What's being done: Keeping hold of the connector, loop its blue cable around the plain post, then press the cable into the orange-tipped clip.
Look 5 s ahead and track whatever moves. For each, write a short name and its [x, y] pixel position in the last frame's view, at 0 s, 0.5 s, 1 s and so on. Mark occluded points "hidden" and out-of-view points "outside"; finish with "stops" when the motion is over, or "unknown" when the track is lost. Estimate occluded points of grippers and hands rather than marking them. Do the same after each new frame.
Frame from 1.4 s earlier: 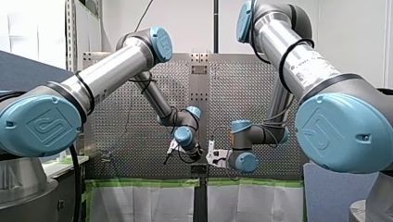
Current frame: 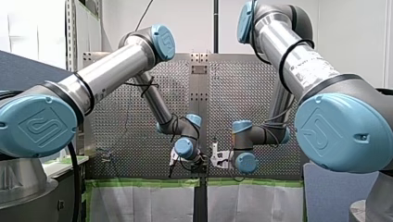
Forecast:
robot's left gripper: [202, 161] [204, 157] [206, 152] [205, 153] [204, 152] [204, 150] [201, 145] [197, 145] [197, 146] [197, 152] [205, 156]
robot's right gripper: [230, 157] [232, 162] [235, 159] [238, 156] [240, 155] [243, 154] [246, 151] [251, 146] stops

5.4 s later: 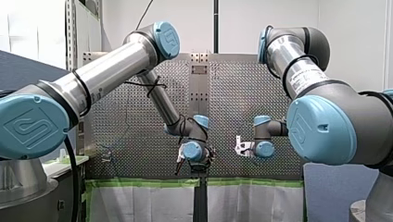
blue cable with connector: [168, 158] [170, 158] [171, 158] [171, 158] [171, 158] [171, 154] [172, 148] [169, 141] [166, 138] [163, 134] [160, 132]
robot's left gripper: [209, 159] [215, 156] [217, 155] [212, 157] [211, 157] [214, 153] [214, 139] [205, 129] [193, 124] [183, 120] [173, 117]

